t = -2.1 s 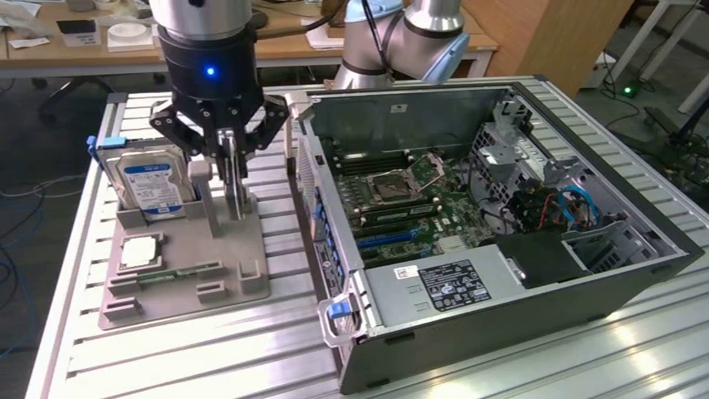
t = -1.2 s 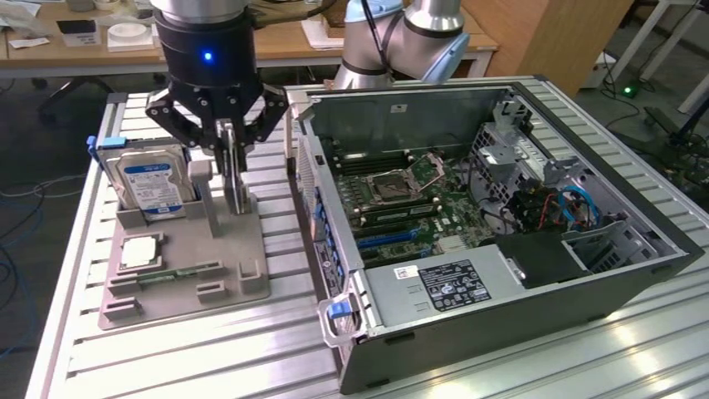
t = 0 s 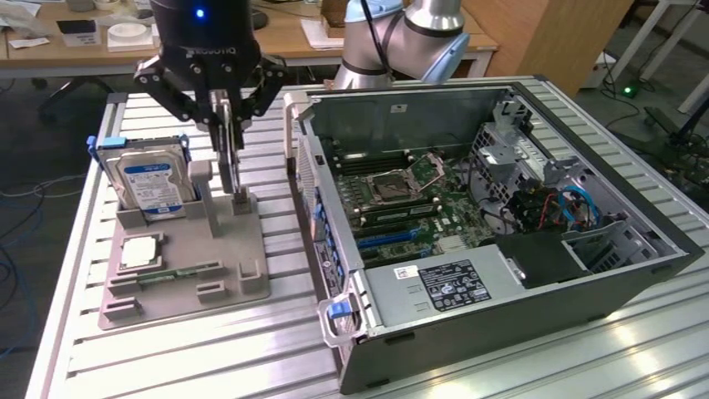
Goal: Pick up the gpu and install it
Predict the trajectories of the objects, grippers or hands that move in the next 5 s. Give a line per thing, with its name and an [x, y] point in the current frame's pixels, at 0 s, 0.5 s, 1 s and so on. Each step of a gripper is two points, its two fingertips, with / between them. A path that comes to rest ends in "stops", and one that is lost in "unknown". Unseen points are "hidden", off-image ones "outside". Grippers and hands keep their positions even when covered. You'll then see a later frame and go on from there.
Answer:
black graphics card: [227, 145] [225, 137] [223, 127] [221, 116] [220, 107] [218, 98] [217, 88] [216, 76] [213, 66] stops
gripper: [237, 145]/[220, 147] [236, 138]/[218, 139] [235, 130]/[217, 131] [233, 121]/[215, 122] [232, 110]/[213, 111] [231, 103]/[211, 104] [229, 94]/[210, 95] [228, 84]/[208, 85] [226, 75]/[206, 75] stops

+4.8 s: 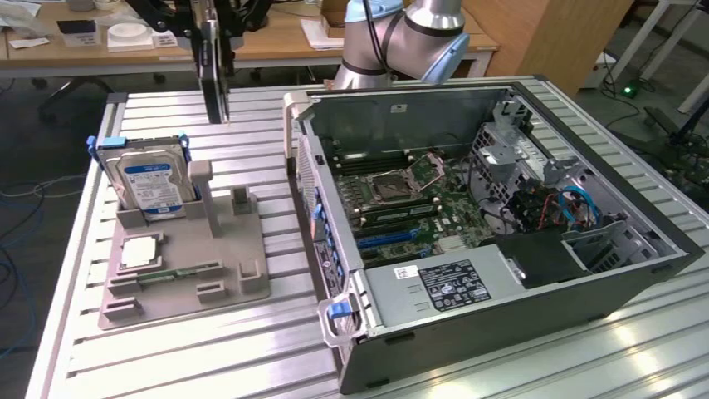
black graphics card: [213, 64] [216, 64] [219, 63] [223, 63] [225, 63] [228, 63] [230, 62] [234, 62] [238, 62] [243, 62] [248, 62]
gripper: [226, 73]/[206, 73] [229, 73]/[209, 73] [232, 73]/[212, 73] [235, 72]/[214, 73] [237, 72]/[217, 73] [239, 72]/[218, 73] [242, 72]/[221, 73] [245, 72]/[225, 73] [250, 72]/[230, 72] [254, 72]/[234, 72] [258, 71]/[238, 72]

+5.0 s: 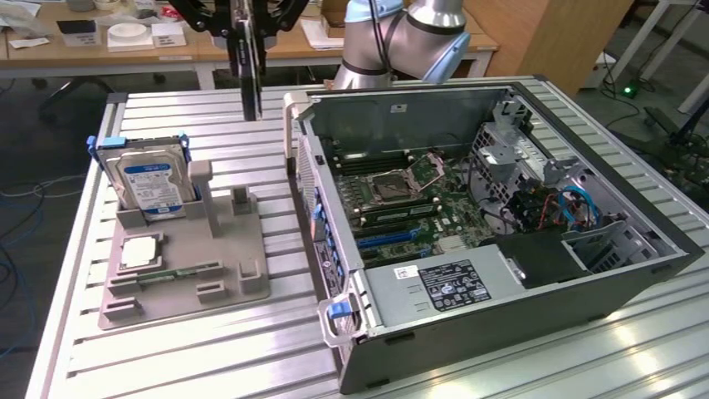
black graphics card: [248, 62] [252, 61] [257, 61] [261, 61] [267, 61] [273, 61] [279, 61] [286, 67] [292, 73] [298, 77] [303, 79]
gripper: [258, 71]/[238, 72] [262, 71]/[242, 72] [266, 71]/[246, 72] [270, 71]/[251, 71] [274, 71]/[255, 71] [279, 70]/[260, 71] [285, 70]/[266, 71] [287, 77]/[268, 78] [295, 82]/[277, 83] [304, 84]/[286, 85] [308, 85]/[290, 86]

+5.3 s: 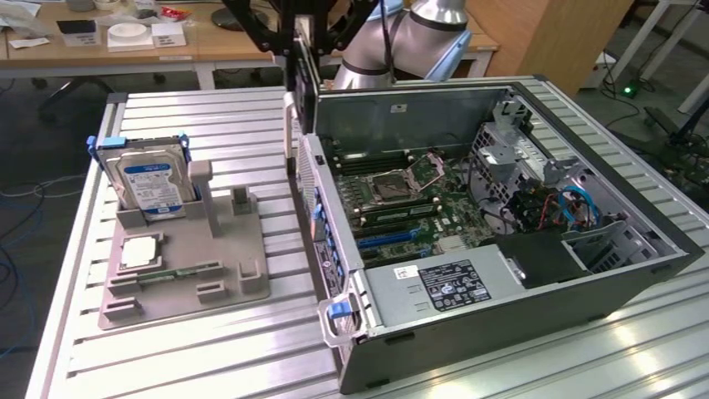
black graphics card: [306, 81] [309, 82] [313, 83] [317, 84] [322, 85] [329, 86] [337, 88] [344, 89] [350, 90] [357, 90] [364, 91]
gripper: [310, 86]/[292, 87] [313, 87]/[296, 88] [316, 87]/[299, 88] [319, 88]/[302, 88] [324, 88]/[307, 89] [329, 88]/[312, 89] [337, 89]/[320, 89] [345, 89]/[329, 89] [352, 89]/[336, 90] [359, 90]/[342, 91] [364, 91]/[348, 91]

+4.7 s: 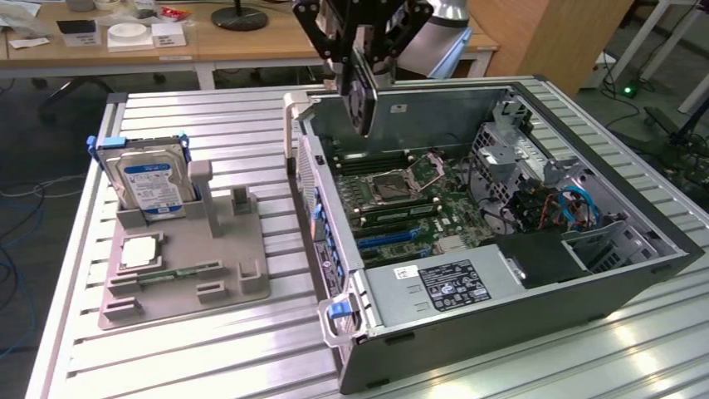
black graphics card: [360, 91] [366, 92] [372, 93] [377, 93] [382, 94] [388, 95] [395, 95] [401, 96] [407, 97] [412, 98] [418, 99]
gripper: [360, 90]/[344, 91] [366, 91]/[350, 92] [371, 92]/[355, 93] [376, 92]/[361, 93] [380, 93]/[365, 93] [385, 93]/[369, 94] [392, 93]/[377, 94] [397, 94]/[382, 95] [402, 95]/[387, 96] [407, 95]/[393, 96] [412, 96]/[398, 97]

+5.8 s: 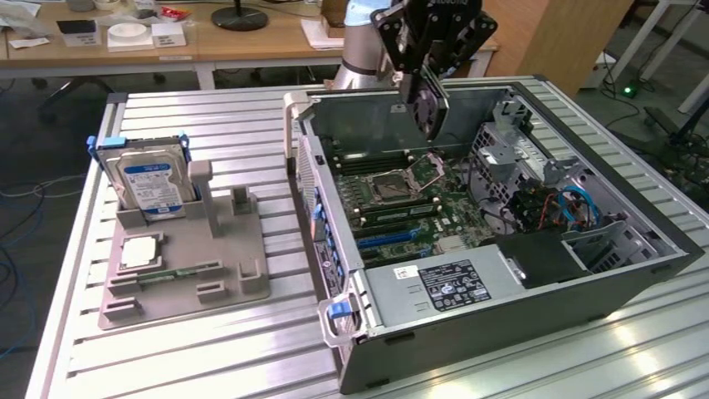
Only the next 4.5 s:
black graphics card: [428, 101] [434, 102] [442, 102] [450, 103] [459, 105] [467, 106] [473, 106] stops
gripper: [421, 97]/[407, 98] [427, 99]/[413, 99] [435, 99]/[421, 100] [443, 100]/[430, 101] [451, 100]/[438, 101] [460, 100]/[447, 101] [465, 100]/[453, 101] stops

